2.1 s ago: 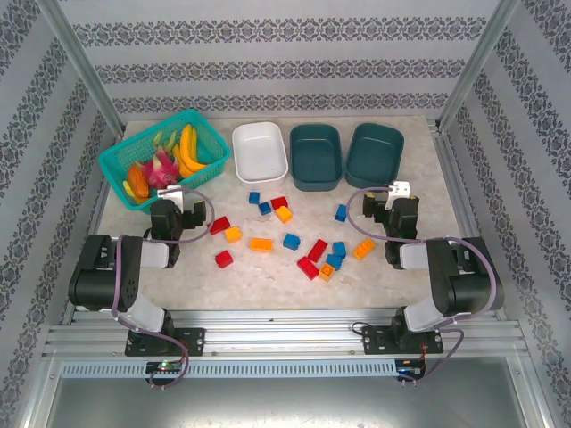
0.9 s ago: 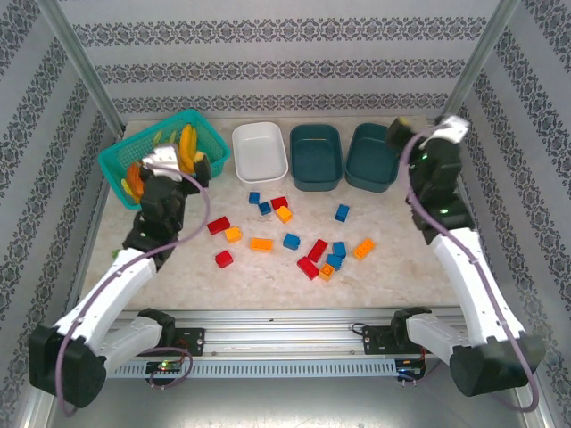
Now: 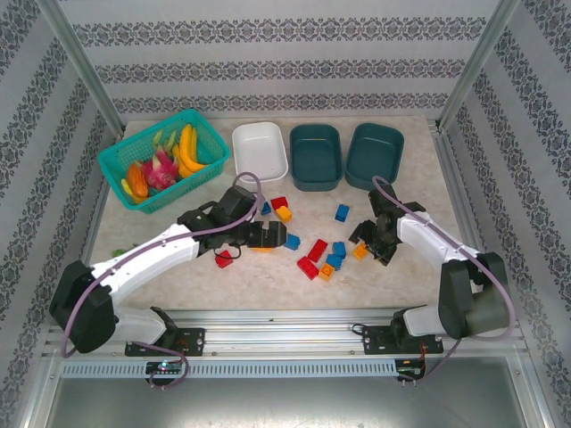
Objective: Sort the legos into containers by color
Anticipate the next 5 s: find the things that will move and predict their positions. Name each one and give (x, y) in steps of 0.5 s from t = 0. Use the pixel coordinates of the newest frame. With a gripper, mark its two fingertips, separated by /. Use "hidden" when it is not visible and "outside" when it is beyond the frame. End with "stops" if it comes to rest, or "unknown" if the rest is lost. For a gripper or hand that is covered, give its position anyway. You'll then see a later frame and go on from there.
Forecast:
long orange lego brick: (363, 249) (364, 249) (367, 218) (370, 187) (371, 169) (371, 169) (371, 169) (371, 169) (371, 169) (371, 169) hidden
long red lego brick: hidden hidden hidden hidden (219, 226) (219, 226) (219, 226) (219, 226) (219, 226) hidden (260, 166)
left gripper: (281, 226)/(259, 246) (295, 224)/(272, 243) (305, 194)/(279, 215) (315, 164)/(287, 188) (303, 160)/(272, 183) (261, 195)/(224, 214) (234, 212)/(192, 232) (238, 218)/(199, 236) (232, 220)/(208, 231) (255, 159)/(231, 170) (271, 161)/(247, 171)
right gripper: (353, 239)/(384, 262) (356, 242)/(373, 255) (359, 211)/(376, 223) (361, 180)/(380, 192) (348, 173)/(368, 185) (309, 204)/(335, 216) (284, 222)/(311, 234) (274, 219)/(301, 229) (273, 218)/(300, 227) (293, 170)/(321, 186) (302, 153)/(329, 173)

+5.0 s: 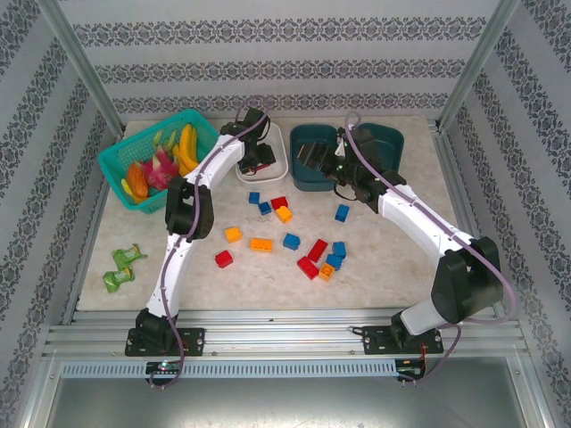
blue lego brick: (342, 213) (342, 213) (342, 213) (342, 213) (342, 213) (344, 213) hidden (314, 168) stops
left gripper: (271, 161)/(247, 171) (275, 157)/(244, 170) (279, 161)/(245, 178) (275, 192)/(243, 211) (266, 220)/(237, 239) (273, 199)/(244, 218) (283, 155)/(254, 178) (279, 144)/(250, 172) (254, 172)/(221, 197) (233, 251)/(198, 273) (238, 246)/(208, 270)
right gripper: (302, 152)/(329, 173) (304, 156)/(332, 176) (320, 172)/(353, 191) (331, 193)/(364, 208) (334, 207)/(360, 219) (328, 190)/(345, 198) (309, 155)/(327, 162) (305, 157)/(327, 165) (296, 142)/(334, 155) (280, 249)/(308, 257) (278, 253)/(305, 258)

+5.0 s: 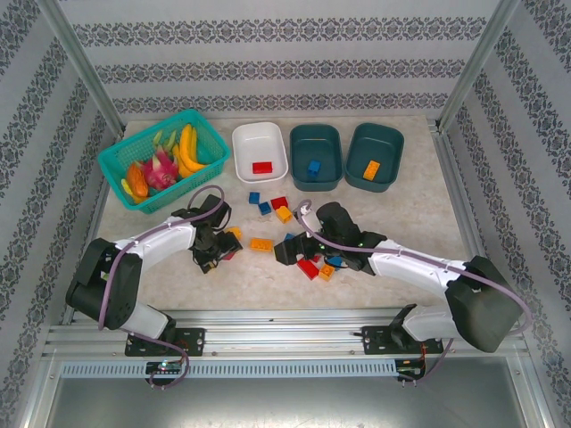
small red lego brick: (227, 253) hidden hidden hidden hidden (262, 179) stops
small orange lego brick: (327, 272) (327, 272) (327, 272) (327, 272) (327, 272) (327, 272) (327, 272) (327, 272) (327, 272) (327, 272) (345, 221)
left gripper: (238, 246)/(209, 269) (250, 216)/(225, 232) (261, 185)/(241, 195) (268, 163)/(249, 171) (270, 155)/(244, 166) (272, 147)/(240, 161) (269, 168)/(233, 184) (266, 220)/(235, 233) (266, 236)/(237, 249) (269, 235)/(239, 249) (294, 195)/(264, 212)
right gripper: (278, 253)/(305, 259) (277, 224)/(304, 232) (275, 195)/(303, 206) (279, 179)/(308, 192) (290, 182)/(320, 196) (302, 186)/(333, 200) (318, 218)/(353, 239) (323, 249)/(356, 276) (322, 259)/(348, 281) (321, 264)/(340, 279) (338, 213)/(355, 228)

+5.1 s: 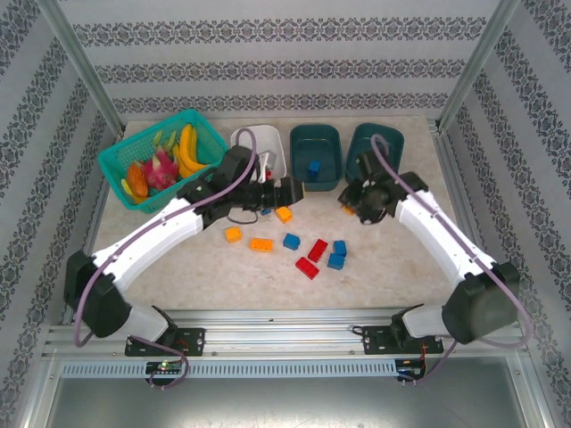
small orange lego brick: (350, 208) (365, 174) (361, 172) (359, 174) (359, 175) (359, 175) hidden hidden hidden hidden hidden
small blue lego brick: hidden (254, 198) (254, 198) (254, 198) hidden hidden hidden hidden (247, 200) hidden (304, 175)
left gripper: (301, 185)/(269, 203) (334, 145)/(299, 168) (342, 136)/(307, 160) (320, 158)/(284, 172) (293, 179)/(262, 187) (266, 198)/(241, 201) (261, 198)/(240, 201) (257, 199)/(240, 201) (271, 181)/(256, 184) (301, 161)/(287, 165) (311, 169)/(292, 173)
right gripper: (343, 201)/(360, 216) (359, 168)/(374, 180) (355, 164)/(375, 177) (355, 151)/(380, 168) (329, 174)/(356, 189) (295, 207)/(323, 219) (296, 202)/(324, 215) (297, 197)/(325, 210) (309, 181)/(337, 197) (330, 161)/(357, 182) (334, 163)/(361, 185)

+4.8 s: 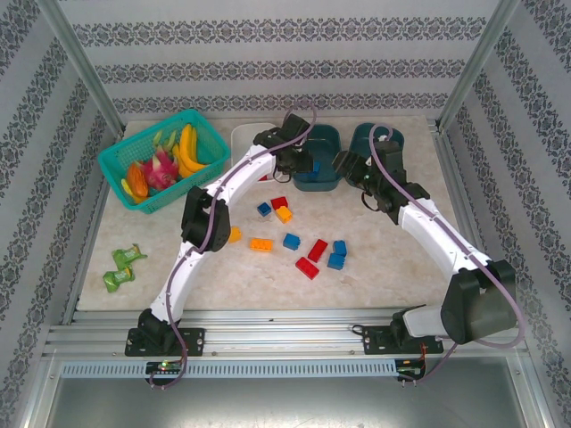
small orange lego brick: (284, 214) (284, 214) (284, 214) (284, 214) (284, 214) (284, 214) (284, 214) hidden (368, 154) (360, 160) (357, 162)
left gripper: (310, 169)/(295, 173) (314, 169)/(287, 173) (308, 158)/(271, 167) (282, 164)/(242, 178) (256, 198)/(222, 216) (235, 225)/(206, 246) (242, 218)/(212, 240) (271, 192)/(240, 211) (306, 163)/(274, 178) (328, 151)/(296, 166) (344, 152)/(311, 163)
right gripper: (335, 161)/(361, 184) (333, 165)/(360, 186) (321, 171)/(348, 190) (302, 189)/(331, 200) (286, 207)/(317, 206) (274, 220)/(304, 211) (285, 209)/(302, 204) (325, 170)/(342, 174) (363, 148)/(377, 156) (354, 154)/(368, 162) (352, 152)/(374, 164)

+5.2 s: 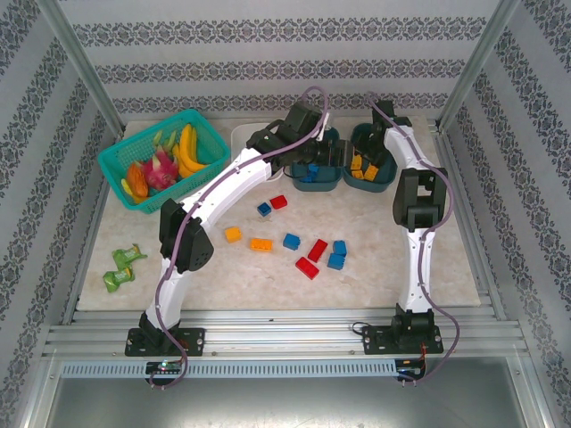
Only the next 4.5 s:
small red lego brick: (278, 202) (278, 202) (278, 202) (278, 202) (279, 203) (280, 205) hidden (267, 165) (273, 170) (273, 171)
left gripper: (351, 152)/(317, 161) (317, 191)/(289, 177) (298, 206)/(276, 190) (296, 213)/(271, 196) (292, 212)/(272, 198) (285, 195)/(270, 187) (277, 164)/(262, 161) (274, 159)/(256, 163) (280, 154)/(248, 165) (285, 156)/(248, 168)
right gripper: (352, 151)/(376, 165) (346, 144)/(377, 164) (341, 204)/(369, 223) (343, 212)/(367, 231) (342, 215)/(365, 233) (337, 208)/(361, 226) (325, 188)/(352, 207) (311, 167)/(339, 184) (315, 173)/(344, 190) (329, 212)/(364, 228)

